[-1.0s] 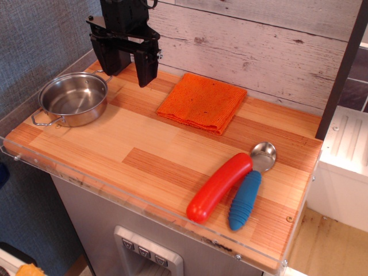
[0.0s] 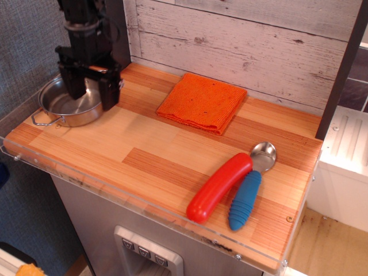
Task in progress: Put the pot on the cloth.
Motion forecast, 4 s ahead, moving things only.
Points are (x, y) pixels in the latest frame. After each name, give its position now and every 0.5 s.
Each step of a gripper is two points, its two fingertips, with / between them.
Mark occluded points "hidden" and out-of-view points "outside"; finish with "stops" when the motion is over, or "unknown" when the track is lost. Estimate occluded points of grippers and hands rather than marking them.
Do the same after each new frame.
small steel pot: (74, 99) (74, 99) (74, 99) (74, 97) (124, 60) (182, 85) (182, 89) (184, 93) (187, 97)
black robot gripper: (77, 97)/(109, 109) (81, 110)/(104, 120) (93, 116)/(102, 122) (94, 108)/(103, 113) (146, 73)/(155, 79) (203, 102)/(211, 107) (200, 105)/(209, 110) (194, 98)/(212, 106) (183, 85)/(217, 99)

